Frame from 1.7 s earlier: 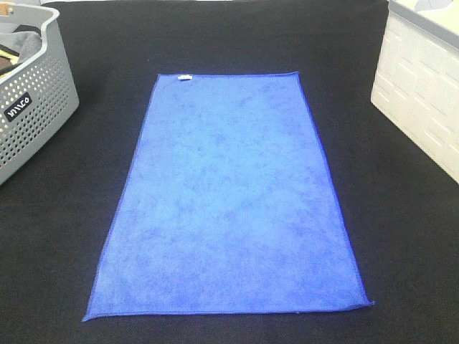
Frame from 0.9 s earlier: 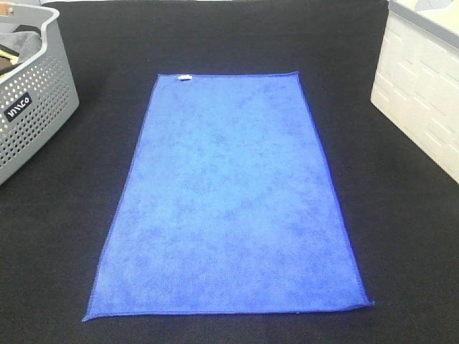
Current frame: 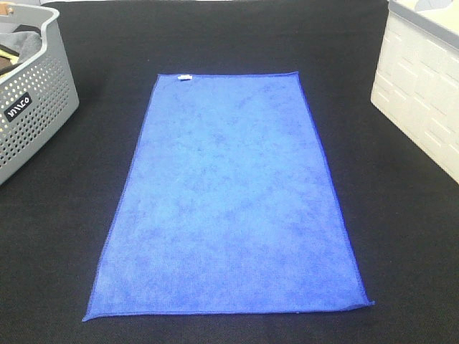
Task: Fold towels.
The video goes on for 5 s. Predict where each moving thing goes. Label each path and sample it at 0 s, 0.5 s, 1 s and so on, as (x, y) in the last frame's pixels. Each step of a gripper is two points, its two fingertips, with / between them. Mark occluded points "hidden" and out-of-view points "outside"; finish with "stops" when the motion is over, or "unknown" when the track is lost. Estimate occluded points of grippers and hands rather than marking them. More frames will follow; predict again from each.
left gripper: outside outside outside outside outside outside outside (43, 238)/(9, 260) (82, 251)/(37, 271) (94, 258)/(64, 272) (105, 265)/(91, 273)
right gripper: outside outside outside outside outside outside (425, 231)/(458, 255) (381, 228)/(445, 250) (351, 238)/(406, 260) (343, 248)/(379, 264) (335, 258)/(353, 268)

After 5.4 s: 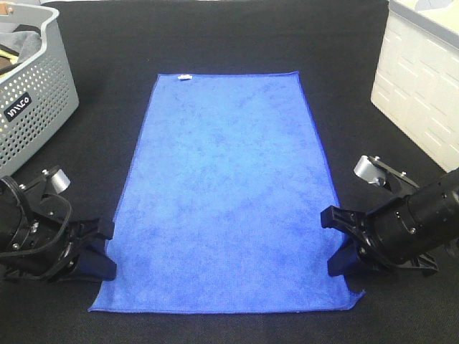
blue towel: (227, 202) (224, 215) (221, 229) (218, 237) (218, 196) (217, 169) (219, 148) (222, 144) stops
left gripper: (115, 270)/(113, 274) (95, 277)/(94, 282) (73, 286)/(71, 291) (54, 306)/(52, 312) (76, 218)/(74, 222) (108, 132)/(106, 136) (129, 93)/(127, 96) (151, 85)/(138, 90) (162, 92)/(110, 95) (155, 124)/(95, 129) (140, 169)/(98, 182)
right gripper: (329, 267)/(331, 271) (340, 281)/(342, 285) (352, 295)/(354, 300) (358, 301)/(360, 307) (336, 205)/(339, 209) (304, 120)/(306, 123) (294, 84)/(296, 88) (294, 84)/(307, 88) (292, 102)/(323, 108) (297, 124)/(337, 133) (309, 149)/(351, 159)

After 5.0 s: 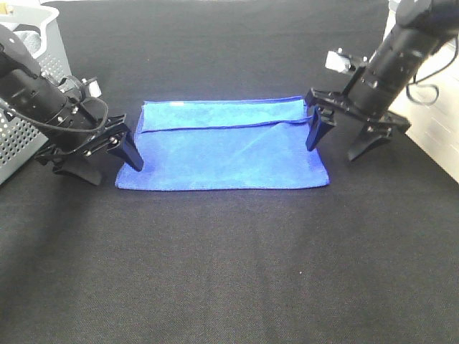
blue towel: (223, 146) (223, 146) (223, 146) (224, 149) (219, 183) (217, 183) (217, 165) (217, 159) (217, 159) (208, 158) (187, 157)
left gripper: (140, 169)/(98, 182) (144, 160)/(102, 172) (155, 166)/(118, 176) (135, 180)/(132, 183) (108, 216)/(105, 218) (104, 205)/(100, 208) (120, 157)/(117, 160) (132, 140)/(118, 143) (142, 145)/(103, 152) (138, 144)/(92, 154) (114, 139)/(86, 145)
right gripper: (309, 149)/(351, 159) (304, 153)/(344, 161) (295, 163)/(326, 169) (313, 172)/(315, 174) (332, 209)/(336, 211) (330, 198)/(333, 200) (317, 156)/(320, 159) (306, 141)/(323, 144) (295, 141)/(335, 150) (288, 139)/(336, 154) (287, 133)/(335, 150)

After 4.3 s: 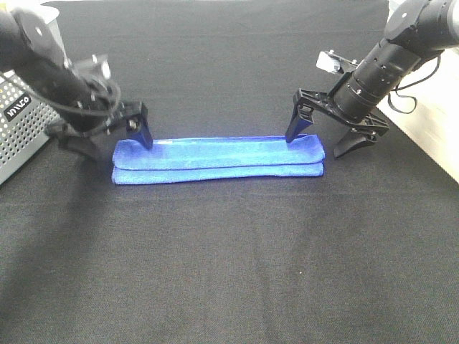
blue towel: (217, 159) (197, 157) (176, 156) (165, 152) (200, 152) (217, 159) (219, 161) stops
left gripper: (150, 147)/(95, 158) (125, 141)/(89, 149) (100, 136)/(83, 140) (94, 121)/(89, 122) (182, 115)/(177, 117) (250, 113)/(225, 125) (244, 101)/(208, 116) (208, 85)/(171, 98) (173, 69)/(135, 80) (150, 60)/(108, 67) (115, 41)/(67, 37)
right gripper: (288, 141)/(336, 156) (287, 136)/(335, 152) (286, 130)/(334, 148) (286, 118)/(334, 137) (290, 92)/(341, 114) (301, 94)/(356, 114) (281, 104)/(332, 126) (243, 114)/(288, 141) (206, 124)/(244, 156) (246, 114)/(287, 139) (286, 93)/(333, 113)

